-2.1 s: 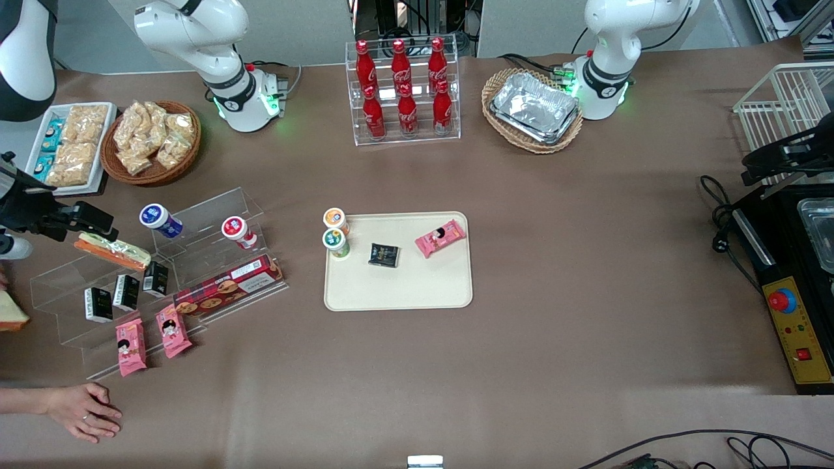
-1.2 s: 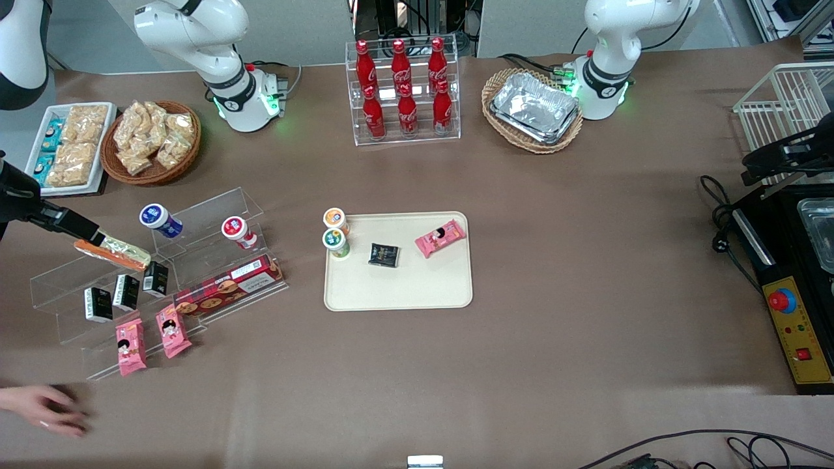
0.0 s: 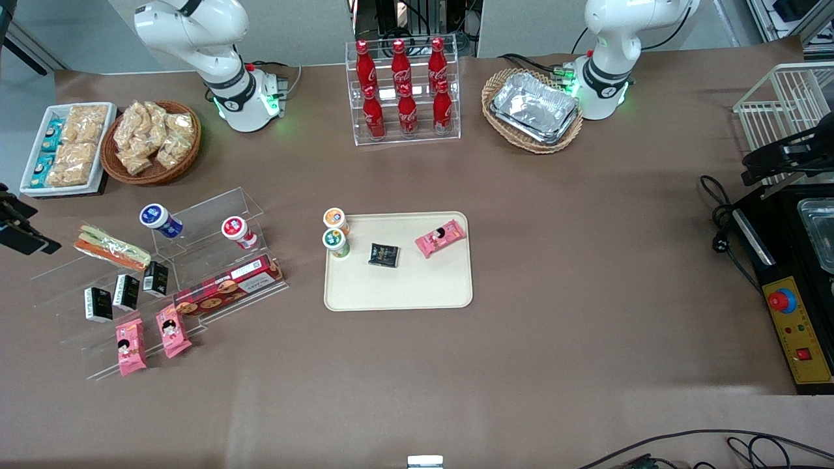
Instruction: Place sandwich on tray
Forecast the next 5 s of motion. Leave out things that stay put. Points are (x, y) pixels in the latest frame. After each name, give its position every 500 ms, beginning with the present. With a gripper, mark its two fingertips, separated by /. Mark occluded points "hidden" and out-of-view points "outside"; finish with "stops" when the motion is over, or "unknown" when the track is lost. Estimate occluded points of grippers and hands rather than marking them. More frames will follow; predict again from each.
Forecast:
wrapped sandwich with orange filling: (112, 249) (112, 249) (112, 249) (112, 249) (112, 249) (112, 249) (112, 249) (109, 250) (100, 256) (91, 261) (94, 264)
gripper: (37, 216)/(57, 248) (45, 214)/(44, 257) (68, 227)/(59, 270) (79, 237)/(61, 276) (89, 239)/(65, 274) (103, 231)/(77, 263) (107, 228)/(81, 261) (115, 231)/(90, 262) (114, 239)/(100, 257) (102, 250)/(96, 261) (66, 259)/(61, 267)

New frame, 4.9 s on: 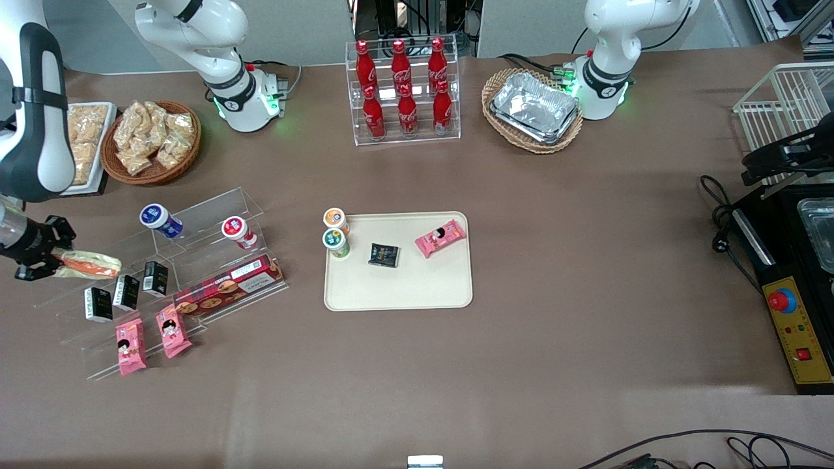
wrapped sandwich with orange filling: (85, 264) (120, 263) (156, 262) (232, 258) (334, 266) (376, 274) (386, 280) (387, 284) (383, 286) stops
gripper: (75, 258)/(70, 267) (53, 258)/(49, 267) (130, 258)/(128, 268) (222, 252)/(219, 261) (327, 265)/(325, 274) (370, 275)/(369, 282) (375, 278)/(375, 285) (379, 278)/(379, 284) (376, 281)/(376, 289) (373, 275)/(371, 302) (372, 270)/(370, 305)

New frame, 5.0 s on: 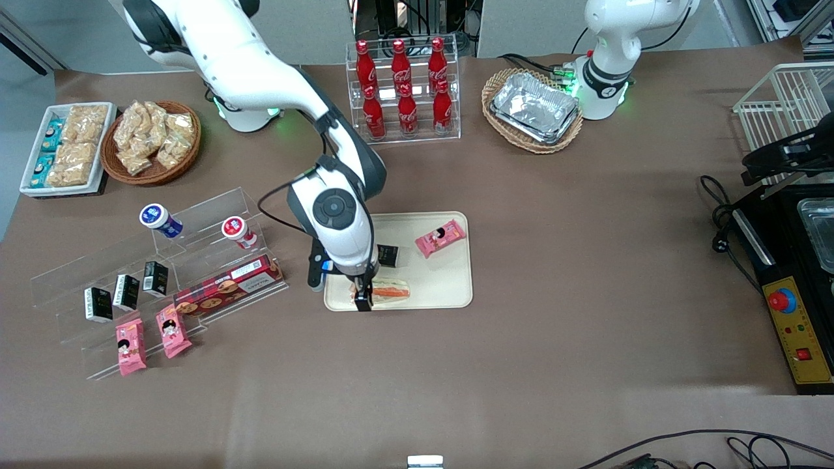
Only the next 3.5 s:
gripper: (372, 270)/(370, 305) (351, 258)/(345, 297) (288, 260)/(290, 301) (231, 261)/(246, 298) (196, 257)/(220, 289) (139, 250)/(173, 271) (97, 238)/(143, 243) (83, 234)/(132, 230)

